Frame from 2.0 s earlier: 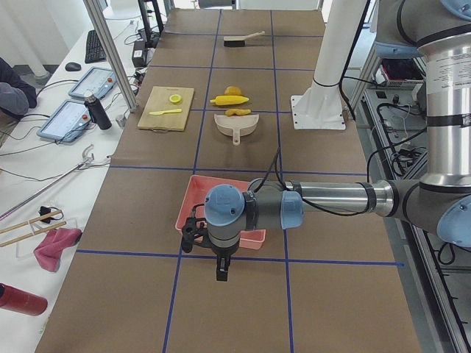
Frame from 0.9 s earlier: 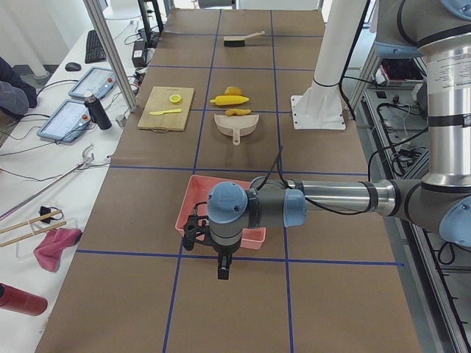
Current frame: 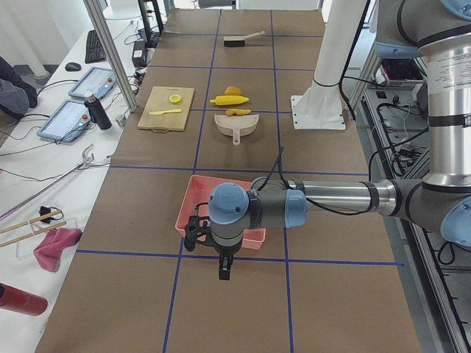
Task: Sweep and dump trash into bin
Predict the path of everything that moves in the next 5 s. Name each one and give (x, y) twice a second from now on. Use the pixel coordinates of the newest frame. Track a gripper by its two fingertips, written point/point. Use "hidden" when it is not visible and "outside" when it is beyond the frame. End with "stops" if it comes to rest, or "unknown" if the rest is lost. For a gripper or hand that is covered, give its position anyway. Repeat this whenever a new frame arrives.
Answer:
beige hand brush with black bristles: (239, 40) (239, 40) (239, 40) (239, 40) (239, 40) (239, 40) (239, 40) (239, 40) (239, 40) (234, 37) (227, 33)
robot's left gripper: (225, 272)/(229, 243) (225, 272)/(229, 243) (225, 271)/(228, 242) (224, 270)/(228, 241) (223, 267)/(227, 238) (221, 265)/(225, 236) (208, 243)/(218, 218) (202, 196)/(223, 184) (216, 168)/(239, 166) (219, 147)/(240, 148) (221, 139)/(242, 141)
robot's right gripper: (237, 5)/outside (237, 5)/outside (237, 4)/outside (251, 17)/(251, 12) (259, 25)/(257, 19) (255, 33)/(253, 26) (255, 37)/(253, 31) (257, 40)/(256, 34) (258, 41)/(257, 37) (257, 39)/(257, 38) (251, 33)/(250, 31)

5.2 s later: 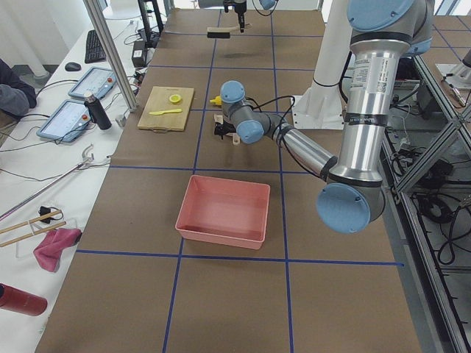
beige hand brush with black bristles: (224, 32) (225, 41) (226, 51) (228, 61) (235, 73) (242, 85) (246, 92) (248, 98) (251, 104) (246, 94) (241, 83)
yellow corn cob: (230, 100) (230, 100) (230, 100) (230, 100) (229, 102) (229, 103) (228, 106) (226, 110) stops
yellow-brown potato: hidden hidden hidden (233, 92) hidden hidden hidden hidden (244, 112) hidden hidden
robot's left gripper: (223, 138)/(243, 139) (222, 137)/(241, 137) (224, 139)/(243, 139) (228, 140)/(246, 139) (229, 140)/(246, 139) (228, 135)/(245, 134) (230, 137)/(246, 135) (230, 138)/(247, 136) (231, 139)/(247, 138) stops
robot's right gripper: (245, 33)/(244, 31) (237, 40)/(236, 37) (242, 49)/(241, 46) (249, 64)/(249, 61) (251, 81)/(250, 77) (258, 88)/(258, 84) (262, 92)/(261, 88) (265, 99)/(264, 96) (266, 104)/(265, 101) (266, 108)/(266, 106) (267, 103)/(267, 101)

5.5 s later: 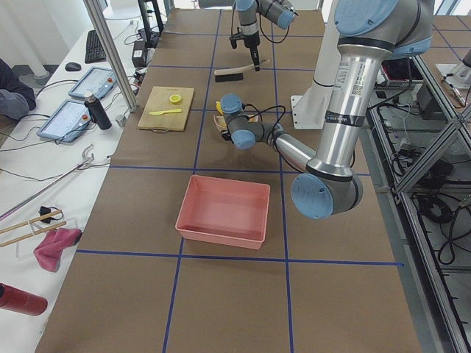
beige hand brush with black bristles: (235, 72) (228, 72) (225, 80) (224, 94) (228, 100) (231, 103) (226, 91) (220, 77) (214, 63) (216, 52) (222, 43)
beige dustpan: (236, 126) (236, 126) (236, 126) (236, 126) (236, 126) (236, 126) (236, 126) (236, 125) (235, 123) (223, 122) (206, 121)
yellow corn cob: (230, 112) (230, 112) (230, 112) (230, 112) hidden hidden hidden hidden (232, 114) (221, 113) (203, 111)
orange ginger root: (230, 120) (230, 120) (230, 120) (230, 120) (230, 120) (230, 121) (230, 121) (230, 121) (229, 120) (219, 120) (204, 121)
robot's left gripper: (234, 142)/(245, 141) (234, 142)/(245, 141) (230, 142)/(247, 141) (230, 142)/(248, 141) (230, 143)/(247, 141) (232, 143)/(246, 142) (236, 144)/(242, 143) (236, 144)/(242, 143) (235, 141)/(242, 140) (232, 134)/(238, 132) (219, 142)/(225, 140)
robot's right gripper: (260, 74)/(259, 72) (248, 70)/(246, 67) (237, 77)/(235, 73) (244, 90)/(242, 87) (252, 99)/(251, 96) (254, 101)/(253, 98) (254, 96)/(253, 94) (243, 75)/(243, 73) (235, 59)/(235, 57) (233, 41)/(232, 39) (244, 40)/(244, 37)

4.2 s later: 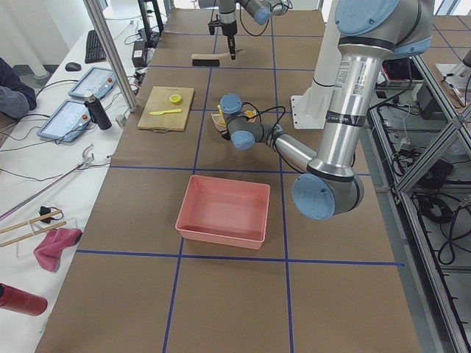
beige hand brush with black bristles: (212, 58) (218, 49) (223, 42) (228, 42) (232, 42) (234, 44) stops
beige dustpan: (234, 122) (217, 121) (206, 129) (212, 160) (218, 191) (236, 214) (242, 218) (245, 218) (245, 212) (239, 185) (233, 157)
yellow corn cob: (232, 114) (214, 112) (203, 120) (207, 153) (210, 187) (228, 206) (224, 209) (214, 210) (204, 211) (202, 210) (199, 209)
yellow-brown potato: (247, 115) hidden hidden hidden (228, 173) (244, 192) (241, 196) (236, 197) stops
orange ginger root: (229, 120) (214, 120) (204, 130) (211, 163) (218, 197) (233, 216) (217, 224) (205, 228) stops
robot's left gripper: (235, 138)/(241, 137) (228, 134)/(234, 133) (216, 151)/(223, 149) (230, 187)/(237, 181) (256, 218)/(262, 211) (269, 229)/(275, 222) (274, 228)/(281, 222) (276, 231)/(284, 225) (272, 226)/(281, 220) (247, 214)/(256, 210) (234, 184)/(243, 182)
robot's right gripper: (233, 51)/(232, 48) (235, 40)/(235, 37) (249, 40)/(249, 37) (253, 40)/(253, 37) (251, 42)/(251, 40) (253, 45)/(253, 42) (254, 47)/(254, 45) (254, 48)/(254, 46) (252, 49)/(253, 42) (242, 39)/(244, 33) (228, 13)/(228, 6)

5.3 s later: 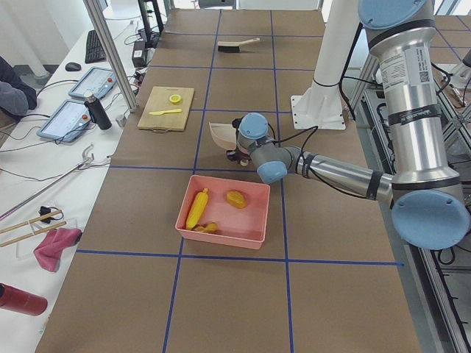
beige dustpan: (230, 138) (234, 131) (239, 124) (240, 123) stops
robot's left gripper: (239, 163)/(246, 162) (239, 144)/(245, 144) (237, 140)/(243, 139) (237, 141)/(244, 140) (238, 141)/(245, 141) (238, 141)/(245, 141) (238, 141)/(246, 141) (234, 138)/(251, 137) (226, 138)/(245, 137) (204, 162)/(225, 157) (197, 237)/(214, 218)
robot's right gripper: (226, 2)/outside (230, 4)/outside (231, 5)/outside (231, 5)/outside (231, 5)/outside (231, 6)/outside (230, 7)/(233, 1) (230, 8)/(233, 2) (235, 9)/(236, 3) (236, 7)/(236, 1) (236, 5)/outside

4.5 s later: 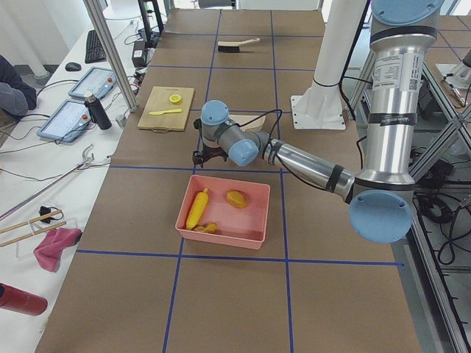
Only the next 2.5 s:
robot's left gripper: (205, 160)/(226, 155) (196, 232)/(214, 215) (206, 278)/(214, 251) (211, 282)/(210, 253) (210, 279)/(205, 251) (216, 272)/(211, 244)

